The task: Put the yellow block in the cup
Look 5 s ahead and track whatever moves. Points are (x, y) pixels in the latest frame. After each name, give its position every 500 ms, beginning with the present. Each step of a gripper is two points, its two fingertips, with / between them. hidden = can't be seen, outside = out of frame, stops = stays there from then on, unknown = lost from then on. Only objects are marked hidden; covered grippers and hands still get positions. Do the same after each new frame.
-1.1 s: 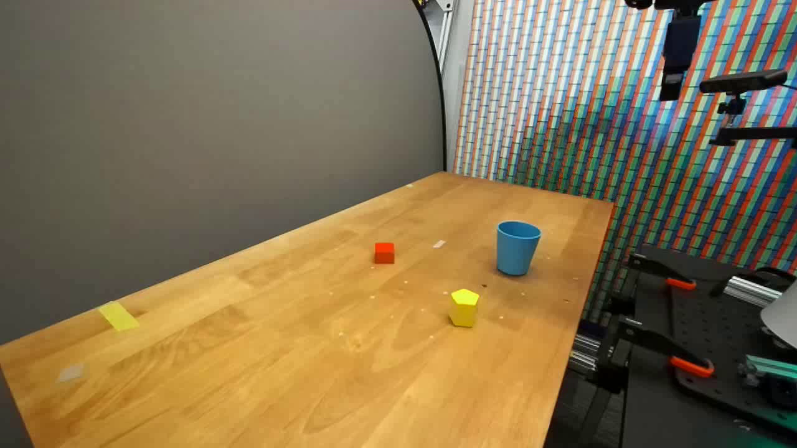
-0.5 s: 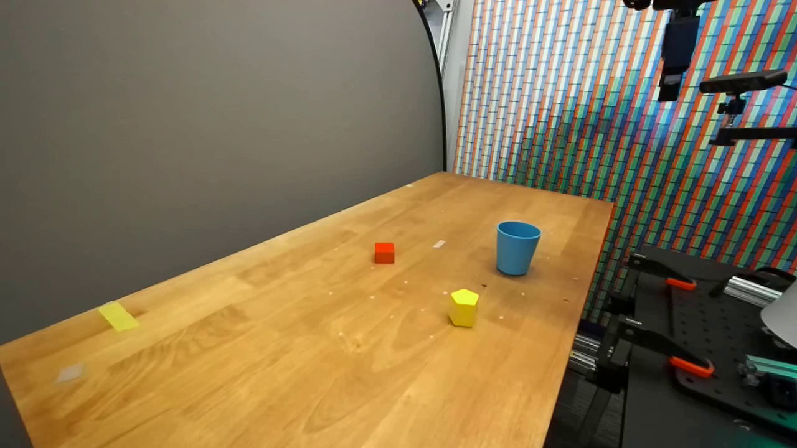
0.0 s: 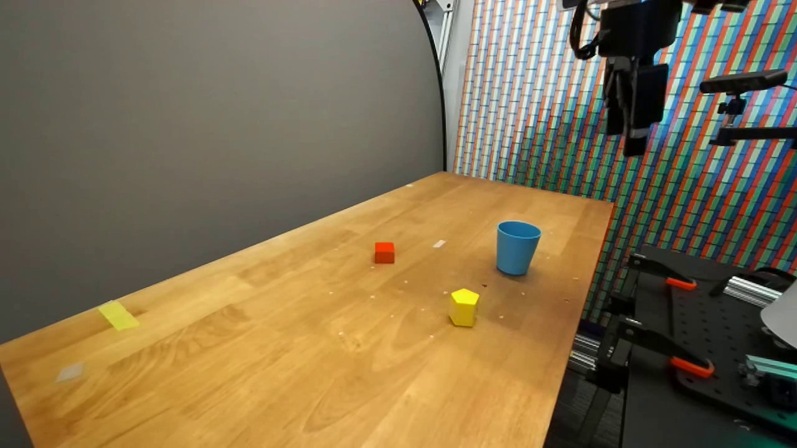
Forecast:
yellow pentagonal block: (463, 307) (463, 307) (463, 307) (463, 307) (463, 307) (465, 309) (466, 257) (484, 222) (506, 197) (513, 213) (517, 234)
gripper: (612, 134)/(631, 154) (560, 202)/(589, 232) (491, 253)/(511, 284) (458, 285)/(472, 310) (465, 296)/(478, 319) (464, 315)/(470, 331) (462, 271)/(464, 287) (485, 200)/(479, 213) (511, 197)/(501, 208) (520, 202)/(509, 213) (524, 212)/(512, 223)

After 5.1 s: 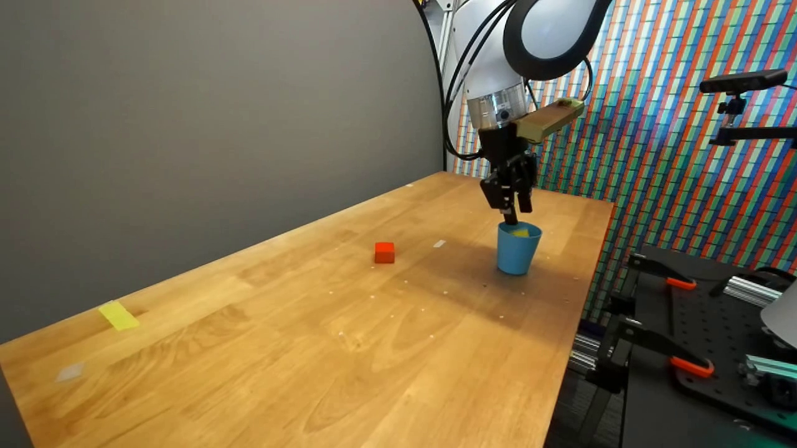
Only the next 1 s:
gripper: (525, 212)/(512, 224) (527, 200)/(504, 221) (522, 168)/(502, 188)

